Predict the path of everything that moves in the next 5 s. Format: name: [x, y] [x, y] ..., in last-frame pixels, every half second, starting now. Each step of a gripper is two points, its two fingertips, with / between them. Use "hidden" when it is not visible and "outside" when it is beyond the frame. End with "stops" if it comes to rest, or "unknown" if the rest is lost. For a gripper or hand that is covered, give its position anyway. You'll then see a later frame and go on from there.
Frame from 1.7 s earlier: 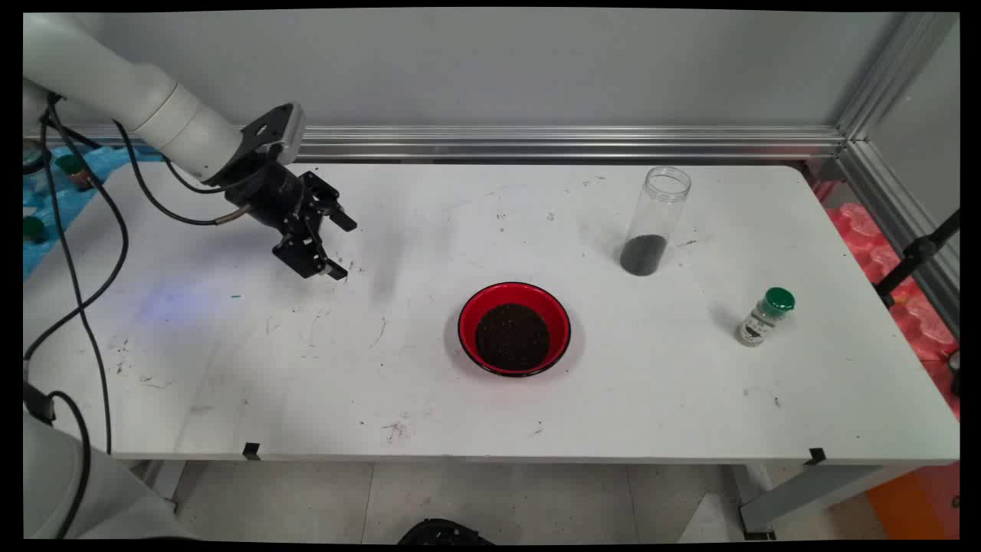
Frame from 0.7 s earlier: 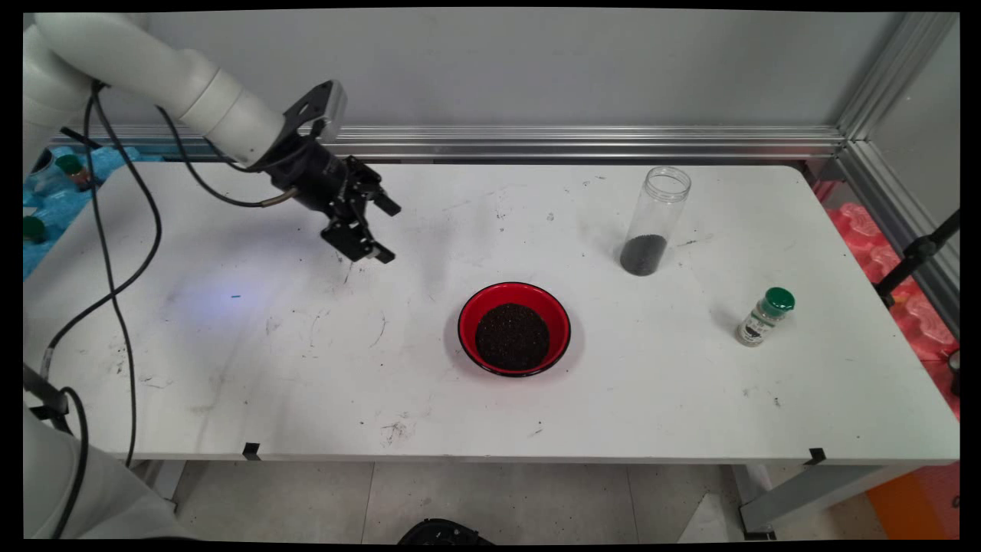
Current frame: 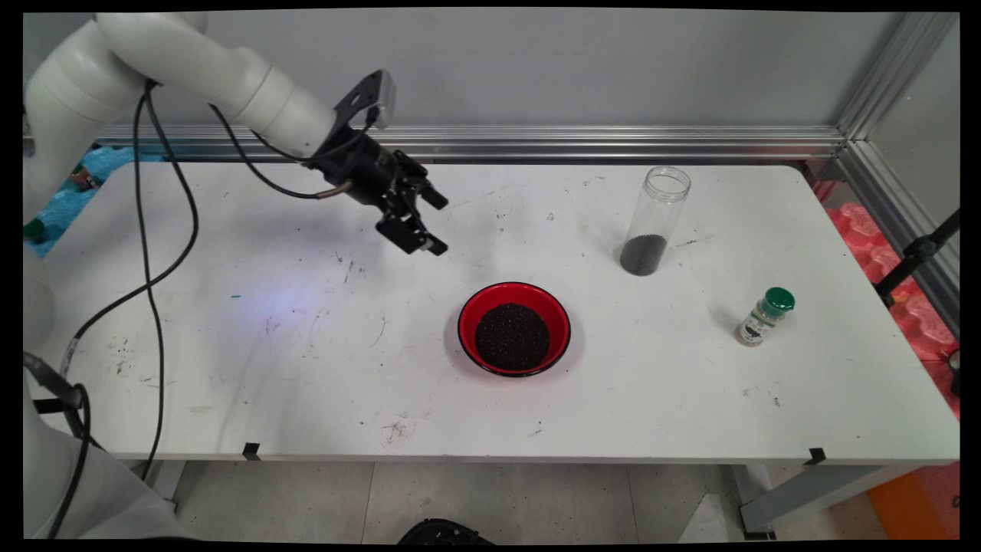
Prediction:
black two-finger gripper: [444, 250]/[444, 204] [479, 248]/[478, 204] [510, 251]/[506, 207] [540, 254]/[533, 211] [572, 256]/[562, 214] [602, 256]/[588, 216] [623, 255]/[606, 215] [634, 252]/[619, 214] [643, 253]/[629, 214] [652, 255]/[638, 217] [657, 257]/[643, 220]

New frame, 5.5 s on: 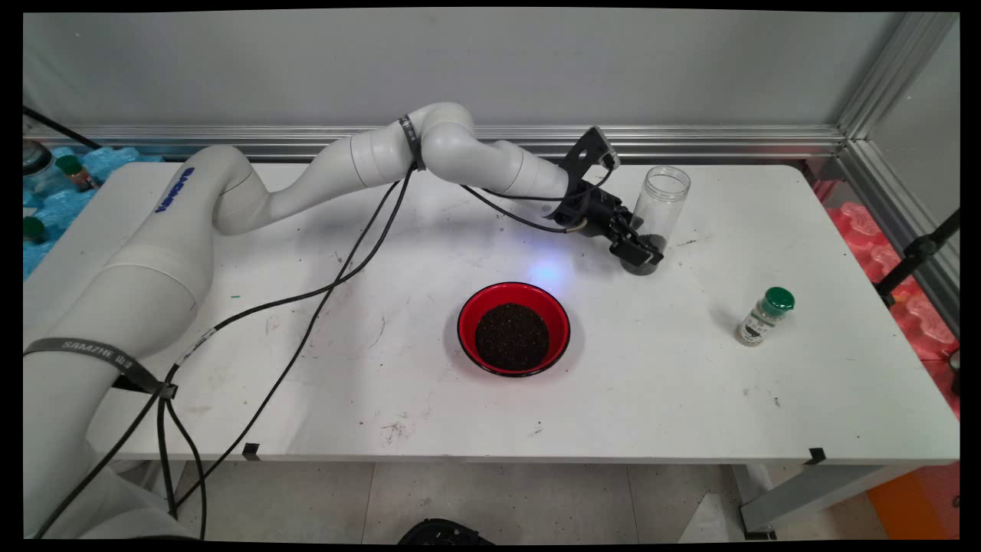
clear plastic jar: [655, 222] [654, 221] [653, 219] [655, 213] [658, 202] [648, 183] [634, 169] [618, 159] [596, 158] [573, 165] [549, 172]
black two-finger gripper: [661, 259]/[645, 222] [659, 258]/[646, 227] [658, 258]/[647, 232] [659, 252]/[649, 226] [661, 244]/[651, 216] [653, 228]/[645, 198] [639, 217]/[633, 185] [622, 209]/[619, 176] [599, 209]/[598, 173] [574, 214]/[576, 178] [549, 219]/[555, 182]

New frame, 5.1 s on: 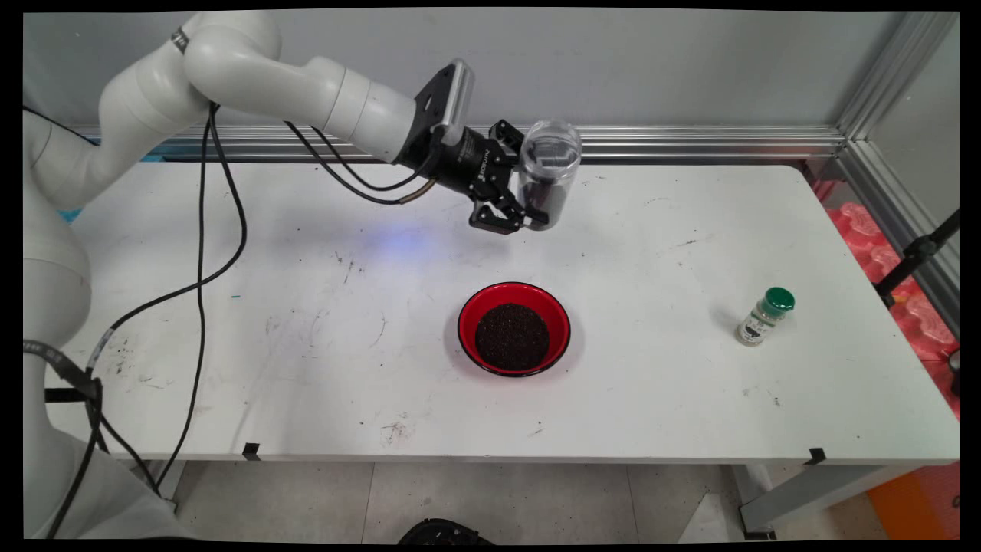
clear plastic jar: [546, 173] [530, 192] [521, 210] [516, 226] [513, 231] [509, 235] [507, 238] [506, 237] [507, 235] [512, 232] [519, 229]
black two-finger gripper: [546, 219]/[552, 182] [528, 230]/[542, 191] [518, 239]/[538, 197] [515, 241]/[536, 203] [516, 234]/[535, 203] [516, 228]/[533, 204] [518, 221]/[533, 203] [522, 214]/[536, 200] [525, 208]/[539, 197] [531, 204]/[545, 195] [539, 200]/[553, 191]

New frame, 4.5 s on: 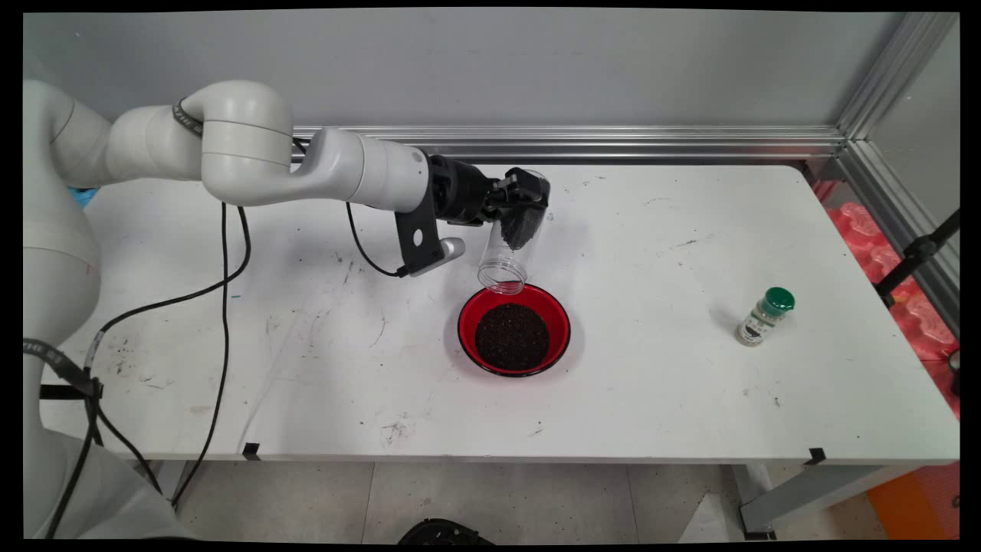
clear plastic jar: [512, 232] [520, 229] [524, 225] [527, 223] [528, 223] [529, 224] [531, 224] [533, 220] [536, 215] [539, 210] [541, 206]
black two-finger gripper: [532, 204]/[546, 195] [540, 200]/[553, 191] [545, 194]/[559, 185] [547, 192]/[561, 184] [549, 191]/[563, 186] [551, 190]/[565, 189] [553, 189]/[568, 191] [556, 185]/[570, 189] [558, 179]/[573, 184] [560, 172]/[575, 178] [563, 168]/[577, 174]

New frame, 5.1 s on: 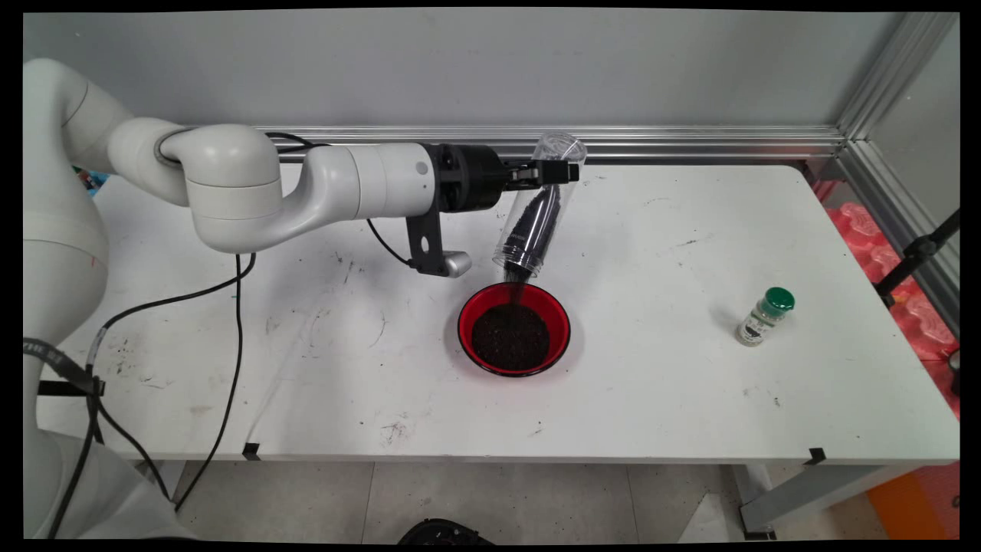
black two-finger gripper: [564, 167]/[578, 173] [564, 164]/[579, 170] [565, 161]/[581, 167] [566, 160]/[581, 166] [566, 159]/[581, 166] [565, 161]/[580, 166] [561, 164]/[576, 164] [557, 168]/[571, 162] [553, 175]/[566, 162] [550, 180]/[563, 164] [551, 184]/[566, 162]

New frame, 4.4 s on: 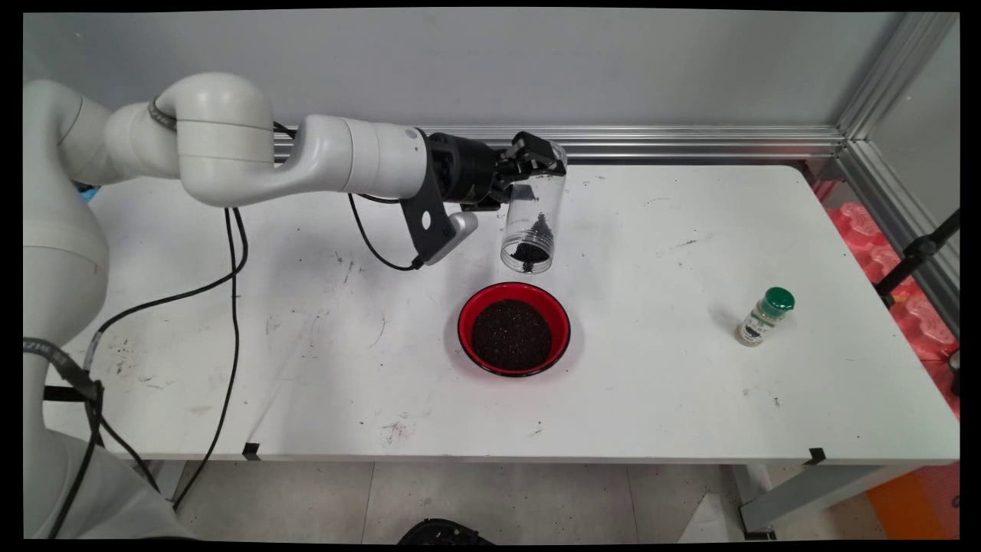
clear plastic jar: [533, 204] [540, 201] [546, 198] [552, 194] [561, 188] [572, 184] [588, 185] [609, 188] [629, 190] [647, 196] [663, 201]
black two-finger gripper: [550, 179]/[563, 164] [551, 184]/[565, 162] [551, 188]/[568, 161] [552, 192]/[571, 160] [554, 201]/[576, 163] [561, 210]/[584, 168] [576, 220]/[595, 177] [596, 230]/[607, 187] [615, 236]/[621, 195] [635, 242]/[637, 203] [653, 247]/[651, 211]

